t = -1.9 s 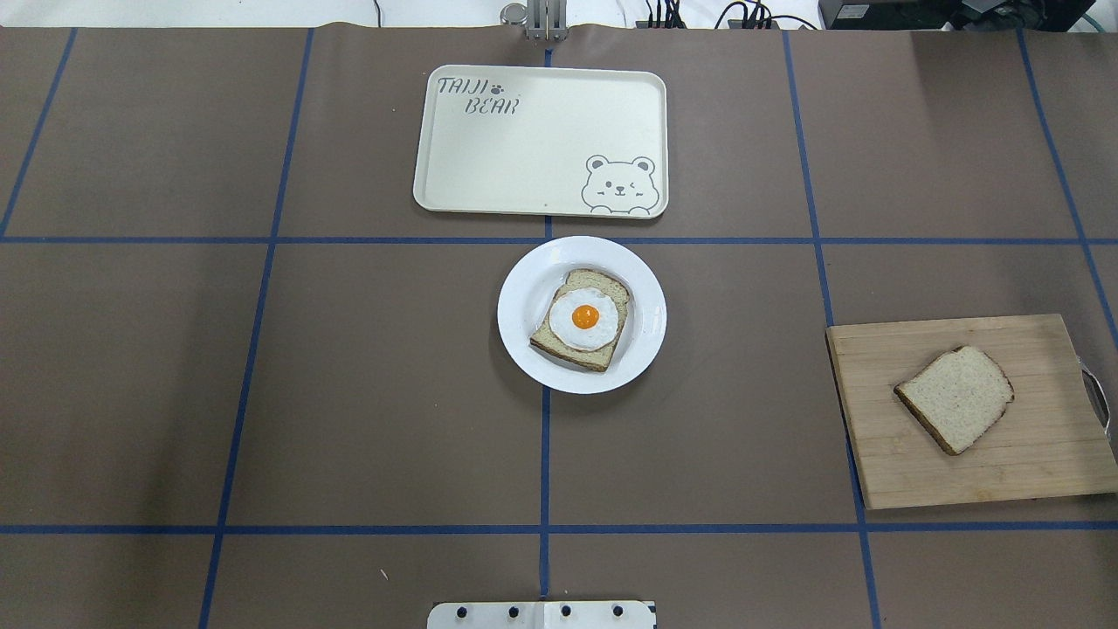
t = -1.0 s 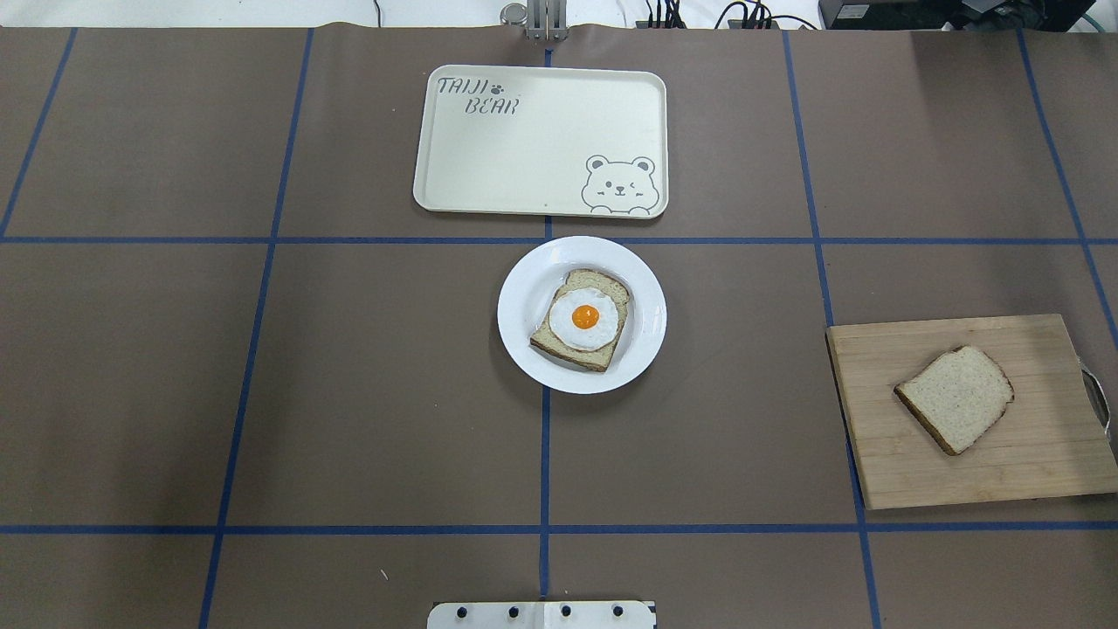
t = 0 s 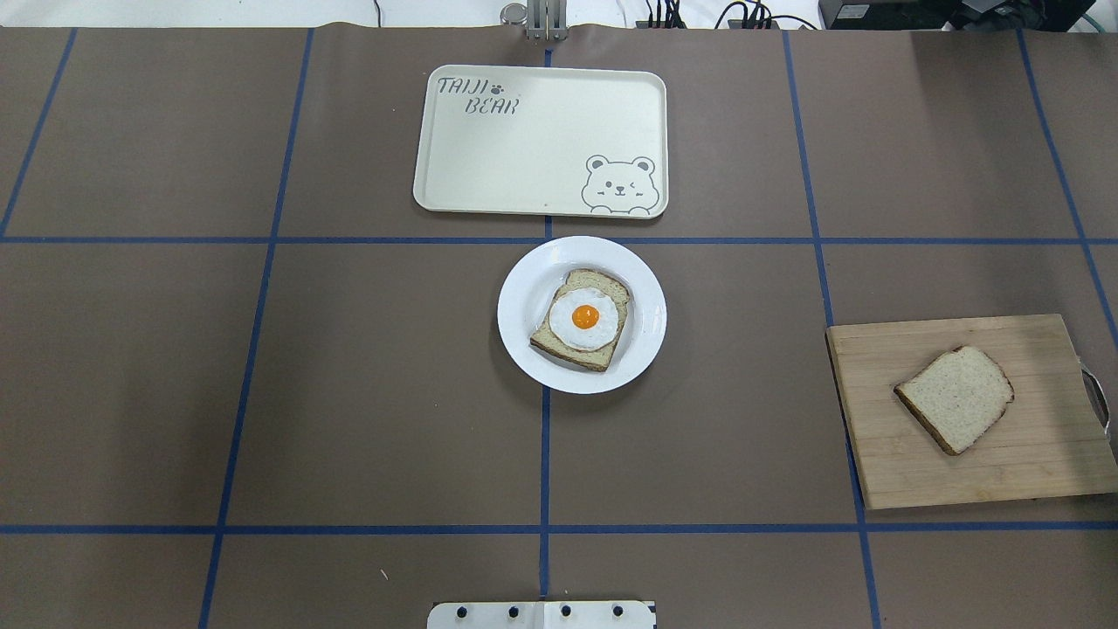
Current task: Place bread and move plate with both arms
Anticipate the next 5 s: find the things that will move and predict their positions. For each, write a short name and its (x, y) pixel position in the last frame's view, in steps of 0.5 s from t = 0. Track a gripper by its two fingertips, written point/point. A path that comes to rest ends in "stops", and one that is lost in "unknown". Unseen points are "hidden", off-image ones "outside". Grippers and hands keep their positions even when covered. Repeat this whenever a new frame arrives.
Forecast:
plain bread slice: (956, 398) (956, 398) (956, 398) (956, 398) (956, 398) (956, 398) (952, 400) (946, 403) (945, 396) (948, 383) (945, 357)
robot's right gripper: outside outside (1022, 317)/(1074, 332) (1000, 365)/(1044, 377) (997, 387)/(1029, 394) (990, 384)/(1022, 390) (986, 384)/(1013, 389) (988, 389)/(998, 391) (988, 393)/(992, 394) (1009, 374)/(1011, 374) (1007, 331)/(1008, 331)

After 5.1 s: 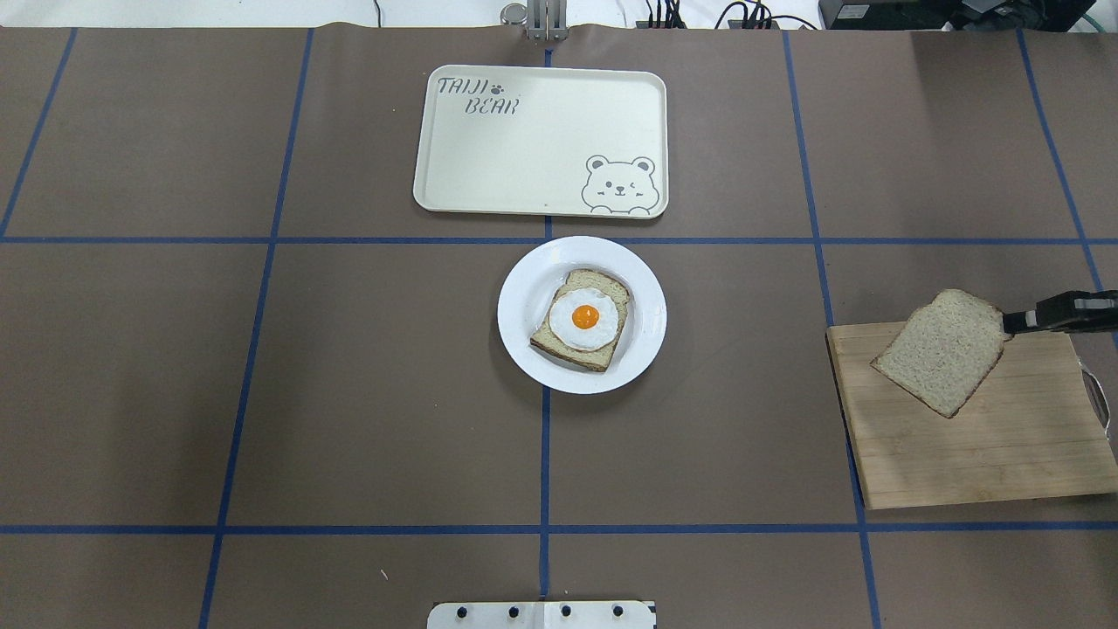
plain bread slice: (943, 351) (858, 278) (744, 233) (666, 268) (588, 304) (578, 306) stops
robot's left gripper: outside outside outside outside outside outside outside outside outside outside (118, 140)/(166, 128)
robot's right gripper: (1004, 324)/(1005, 324) (924, 236)/(926, 237) (763, 190)/(765, 191) (664, 243)/(666, 243) (622, 270)/(623, 270) (614, 268)/(615, 267) (617, 266)/(619, 265) (617, 262)/(630, 258) (635, 226)/(685, 220) (782, 151)/(841, 145) (1014, 130)/(1079, 111)

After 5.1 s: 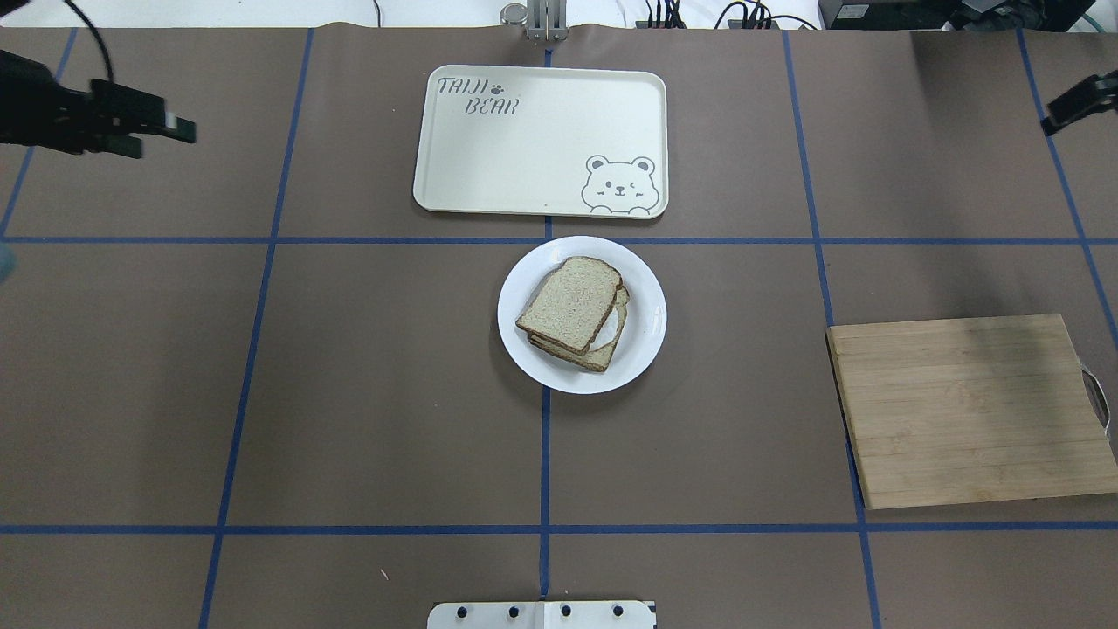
plain bread slice: (570, 304) (570, 304) (570, 304) (570, 304) (570, 304) (575, 304) (578, 305) (584, 305) (594, 305) (599, 310) (604, 308)
white round plate: (582, 314) (582, 314) (582, 314) (582, 314) (582, 314) (587, 314) (590, 314) (595, 314) (603, 316) (609, 319) (614, 318)
bread slice with fried egg: (582, 320) (582, 320) (582, 320) (582, 320) (582, 320) (587, 320) (590, 320) (595, 320) (603, 321) (609, 325) (614, 325)
robot's left gripper: (152, 148)/(199, 134) (375, 241)/(423, 216) (476, 297)/(515, 276) (496, 297)/(517, 285) (498, 300)/(515, 290) (514, 311)/(526, 305) (518, 313)/(526, 309) (523, 324)/(531, 320) (538, 326)/(545, 323) (544, 329)/(547, 328) (550, 325)/(552, 323)
robot's right gripper: (1047, 130)/(1112, 111) outside outside stops

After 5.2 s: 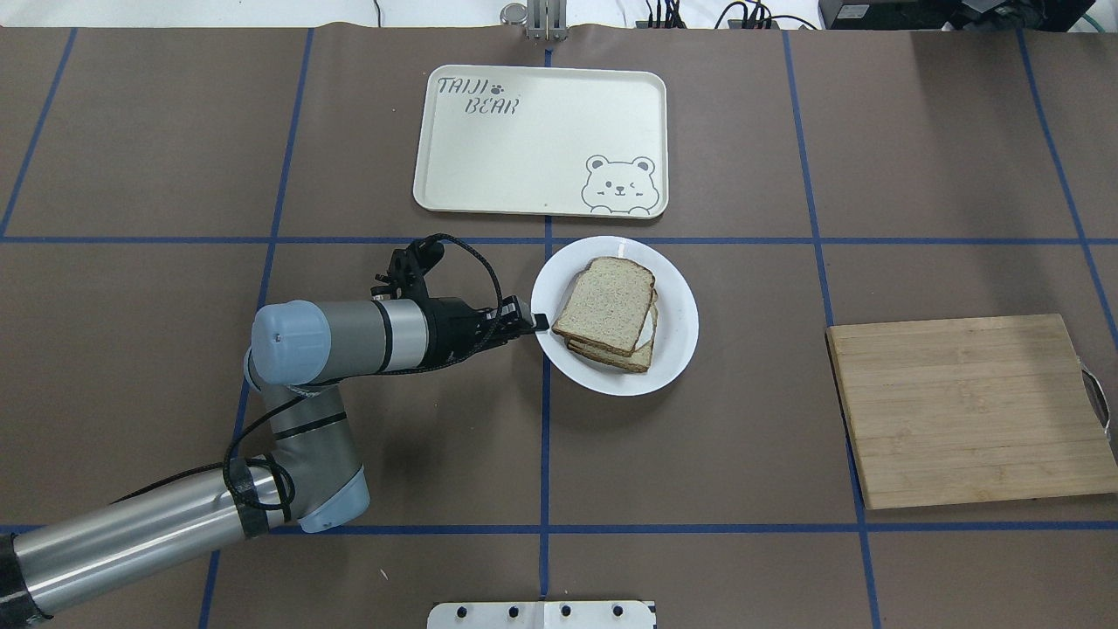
plain bread slice: (606, 306) (604, 255) (572, 168) (542, 106) (528, 101) (533, 108) stops
white round plate: (615, 316) (614, 267) (581, 177) (550, 111) (534, 104) stops
bread slice with fried egg: (615, 323) (615, 274) (584, 184) (555, 118) (539, 111) stops
robot's left gripper: (551, 320)/(553, 319) (551, 283)/(552, 281) (515, 204)/(517, 202) (511, 145)/(512, 142) (503, 145)/(505, 141) (494, 164)/(525, 128) (432, 196)/(491, 179) (202, 118)/(275, 152) outside outside outside

